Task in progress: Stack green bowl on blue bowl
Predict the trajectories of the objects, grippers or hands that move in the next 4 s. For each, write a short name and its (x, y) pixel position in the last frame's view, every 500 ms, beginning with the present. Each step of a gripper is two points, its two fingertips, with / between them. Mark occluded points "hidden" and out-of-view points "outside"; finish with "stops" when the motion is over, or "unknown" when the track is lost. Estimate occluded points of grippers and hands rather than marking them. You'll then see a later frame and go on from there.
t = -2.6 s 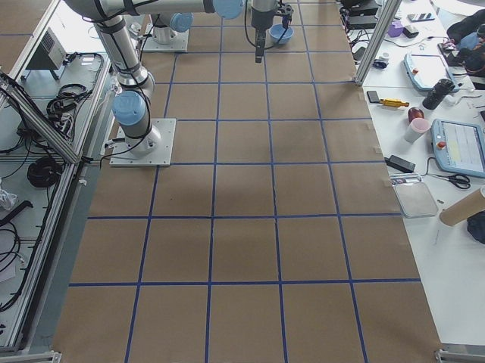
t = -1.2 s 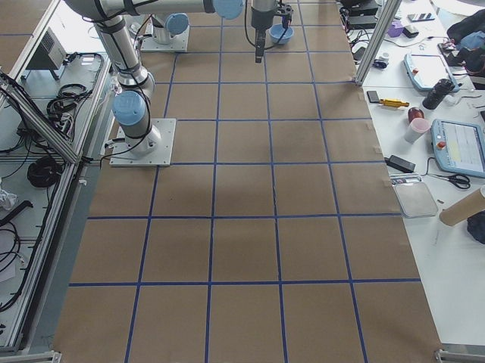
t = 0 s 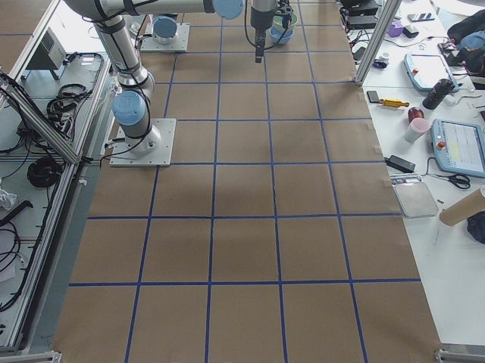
green bowl: (285, 21) (284, 24) (282, 28) stops
right gripper: (285, 17)/(285, 15) (284, 21)/(284, 18) (282, 24)/(282, 21) (281, 28)/(281, 23) (278, 22)/(278, 17) outside outside outside outside

